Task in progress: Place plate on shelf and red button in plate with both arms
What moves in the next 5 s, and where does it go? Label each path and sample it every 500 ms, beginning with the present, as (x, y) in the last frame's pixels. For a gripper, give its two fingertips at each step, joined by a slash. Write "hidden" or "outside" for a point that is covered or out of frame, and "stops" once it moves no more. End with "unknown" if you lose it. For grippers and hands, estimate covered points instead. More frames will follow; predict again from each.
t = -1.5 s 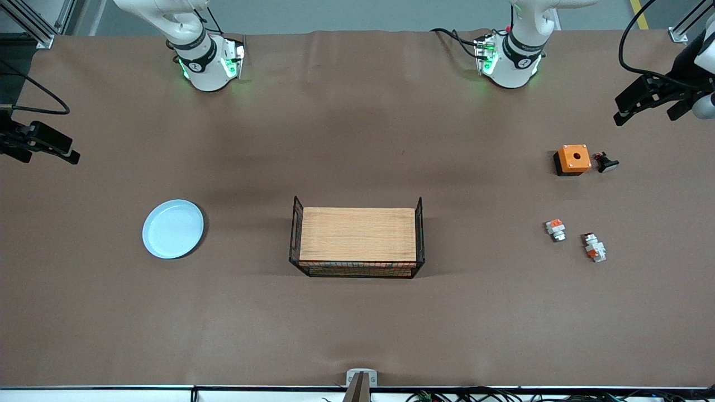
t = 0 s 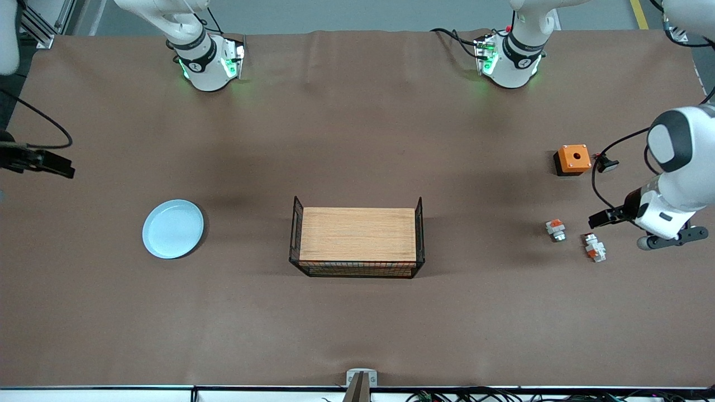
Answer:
light blue plate: (173, 229) (173, 229) (173, 229) (173, 229) (173, 229) (173, 229) (173, 229) (172, 231) (170, 227) (181, 200) (213, 167)
red button with white body: (594, 248) (594, 248) (594, 248) (596, 247) (600, 245) (604, 243) (598, 232) (574, 222) (572, 218) stops
robot's left gripper: (593, 225)/(625, 218) (588, 246)/(618, 239) (582, 253)/(609, 246) (589, 254)/(599, 252) (596, 260)/(606, 257) (599, 259)/(610, 257) (588, 236)/(601, 234) (564, 226)/(577, 224) (562, 221)/(575, 219) stops
robot's right gripper: (25, 168)/(71, 173) (61, 201)/(100, 204) (83, 221)/(117, 224) (112, 234)/(141, 237) (121, 233)/(146, 236) (133, 230)/(153, 232) (142, 230)/(149, 230) (144, 231)/(145, 231) (137, 226)/(138, 226) (143, 195)/(144, 195) (177, 146)/(178, 147)

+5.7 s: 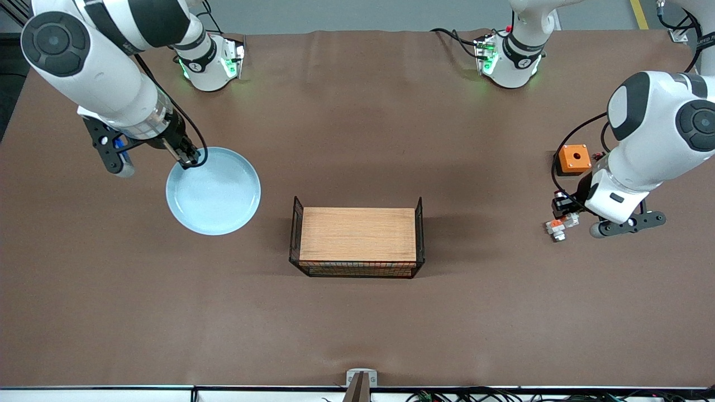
light blue plate: (213, 191) (242, 181) (271, 179) (303, 192) (334, 206) (355, 216) (355, 222) (355, 227) stops
red button with white body: (566, 212) (561, 212) (557, 213) (555, 217) (554, 220) (544, 219) (519, 208) (493, 197) (442, 195) (391, 196) (363, 211)
robot's left gripper: (557, 216)/(569, 213) (552, 215)/(565, 213) (547, 215)/(560, 213) (544, 216)/(557, 214) (542, 220)/(554, 218) (543, 229)/(556, 227) (524, 217)/(538, 215) (486, 201)/(500, 199) (432, 190)/(444, 185) (387, 204)/(398, 198) (357, 219)/(366, 212)
robot's right gripper: (195, 154)/(196, 154) (201, 152)/(202, 153) (281, 124)/(281, 125) (332, 140)/(332, 141) (350, 164)/(350, 165) (361, 180)/(361, 181) (361, 191)/(361, 192) (360, 194)/(360, 195) (364, 189)/(361, 205) (361, 172)/(358, 205) (303, 142)/(312, 179)

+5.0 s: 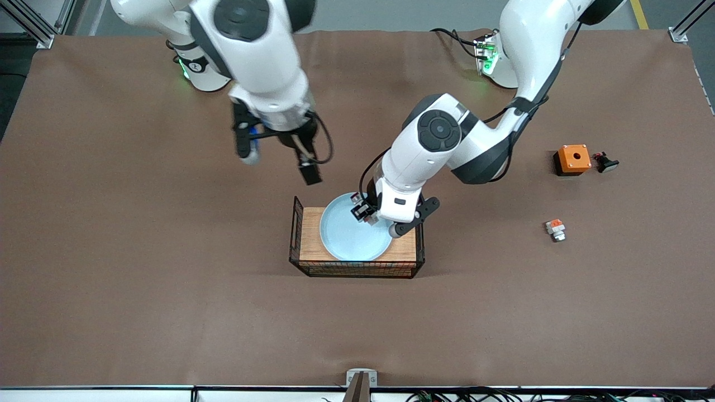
red button with white body: (364, 210) (355, 224) (347, 243) stops
robot's left gripper: (359, 218)/(368, 211) (353, 234)/(362, 227) (356, 241)/(380, 224) (425, 220)/(457, 199) (538, 179)/(580, 162) (569, 150)/(616, 136) (609, 135)/(659, 128) (621, 137)/(671, 133) stops
robot's right gripper: (311, 144)/(318, 180) (185, 127)/(213, 157) (88, 148)/(125, 164) (65, 159)/(104, 168) (40, 169)/(83, 175) (42, 167)/(85, 173) (36, 162)/(81, 164) (27, 154)/(73, 158) stops

